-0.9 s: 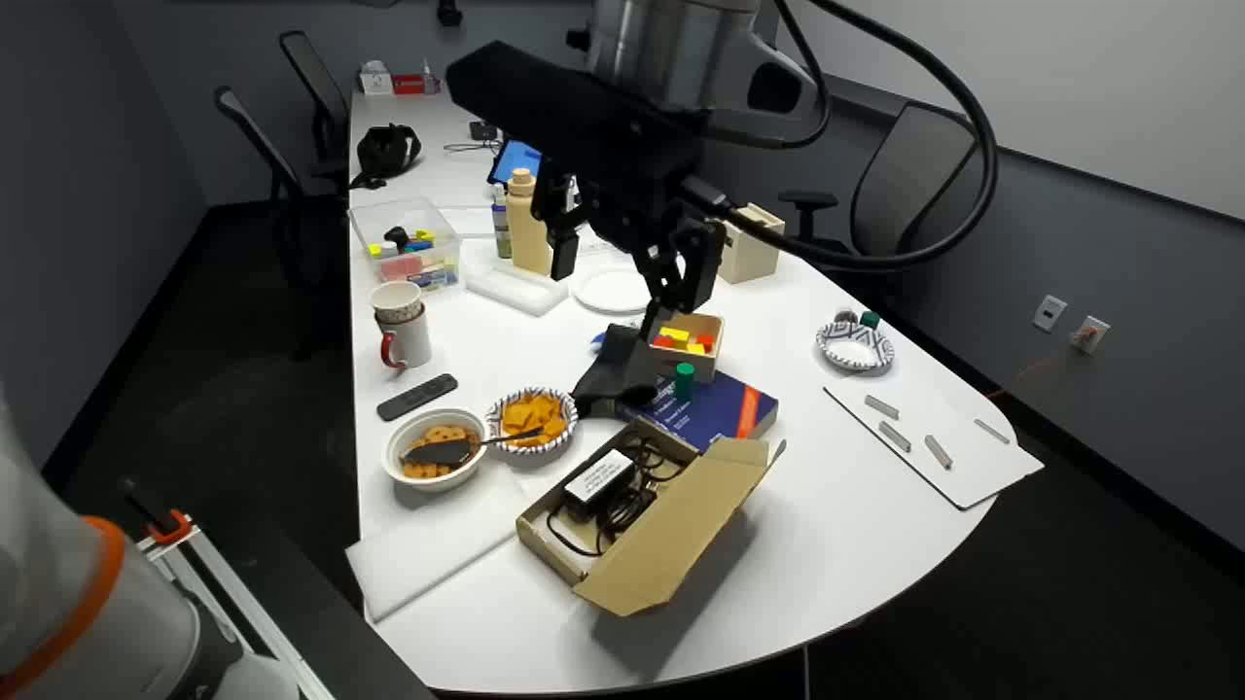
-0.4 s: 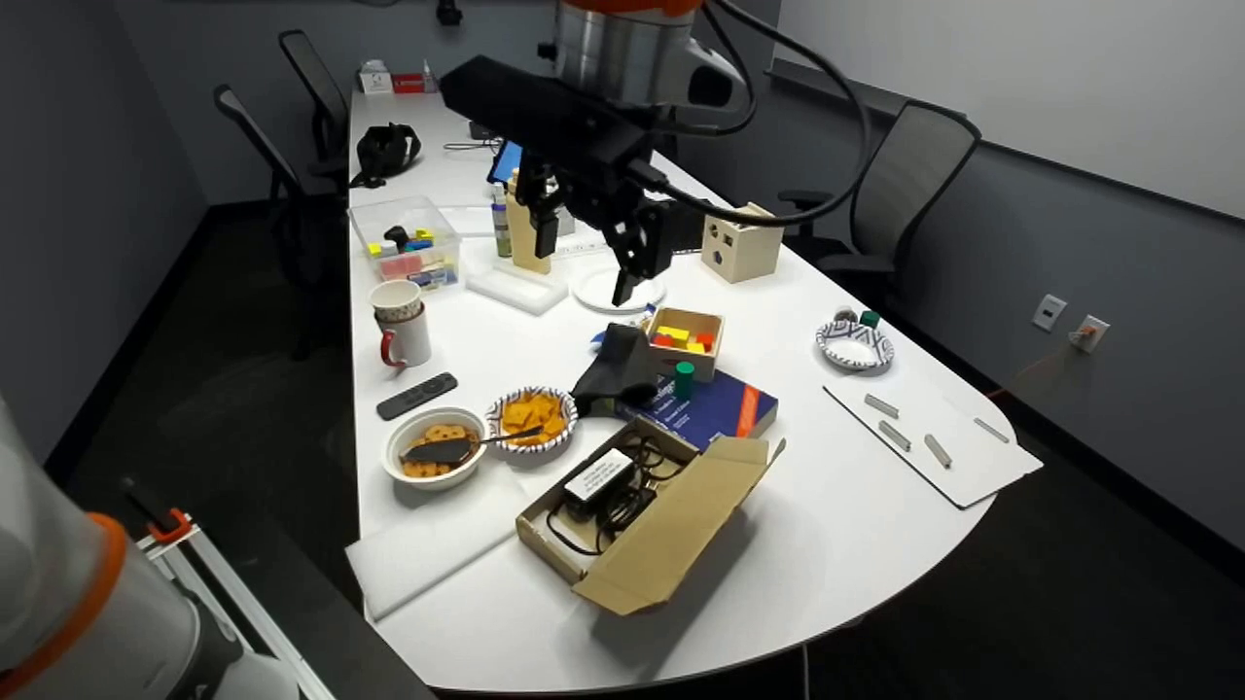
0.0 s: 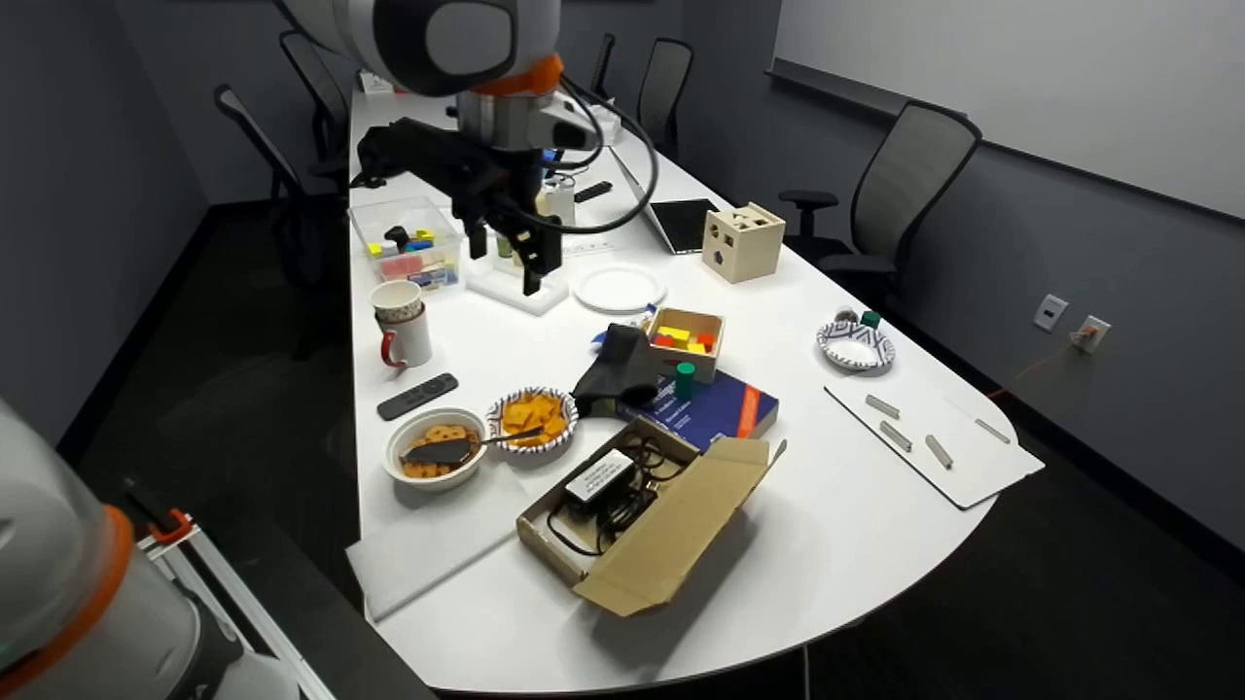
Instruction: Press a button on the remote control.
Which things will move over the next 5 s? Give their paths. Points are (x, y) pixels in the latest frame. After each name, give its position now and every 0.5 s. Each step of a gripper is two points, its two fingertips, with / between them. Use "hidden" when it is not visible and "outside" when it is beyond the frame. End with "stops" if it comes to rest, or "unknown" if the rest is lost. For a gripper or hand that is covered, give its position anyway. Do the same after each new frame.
gripper: (529, 293)/(479, 261) (424, 312)/(382, 282) (415, 350)/(374, 321) (416, 348)/(374, 321) (427, 358)/(386, 337) (425, 369)/(409, 363) (426, 368)/(425, 368) (428, 375)/(428, 375) stops

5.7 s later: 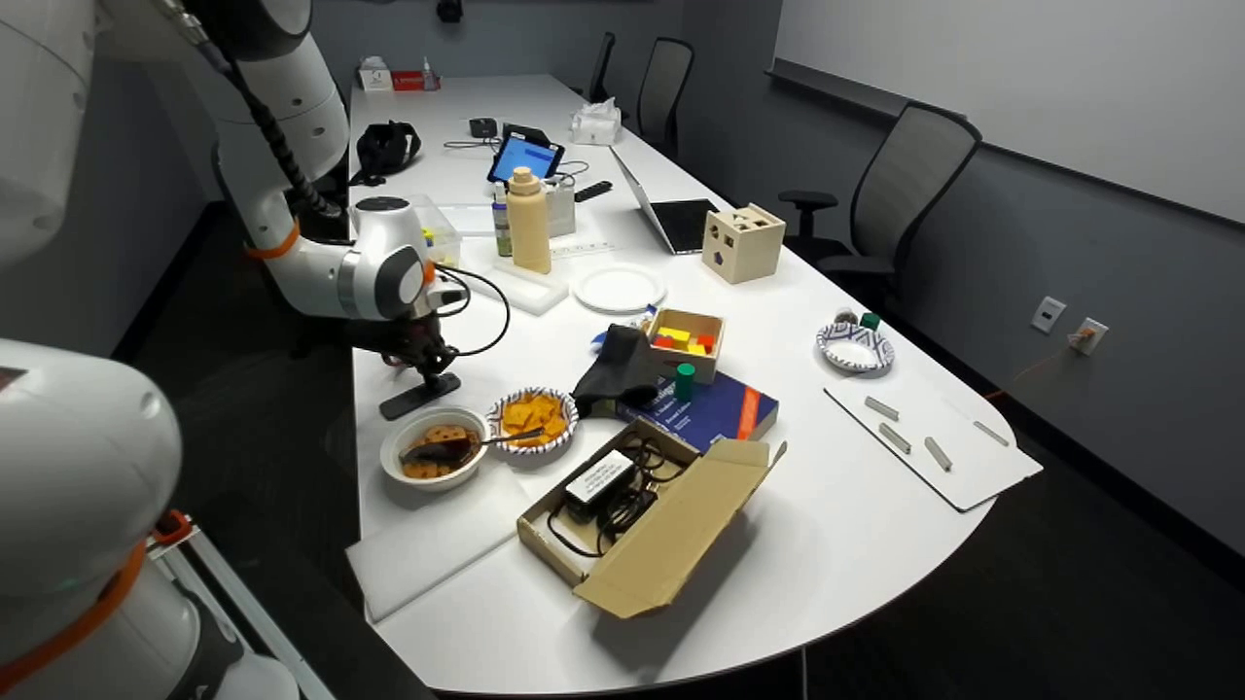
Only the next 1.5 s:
gripper: (432, 381)/(432, 381) (431, 383)/(431, 383) (406, 348)/(406, 347) (409, 327)/(387, 322)

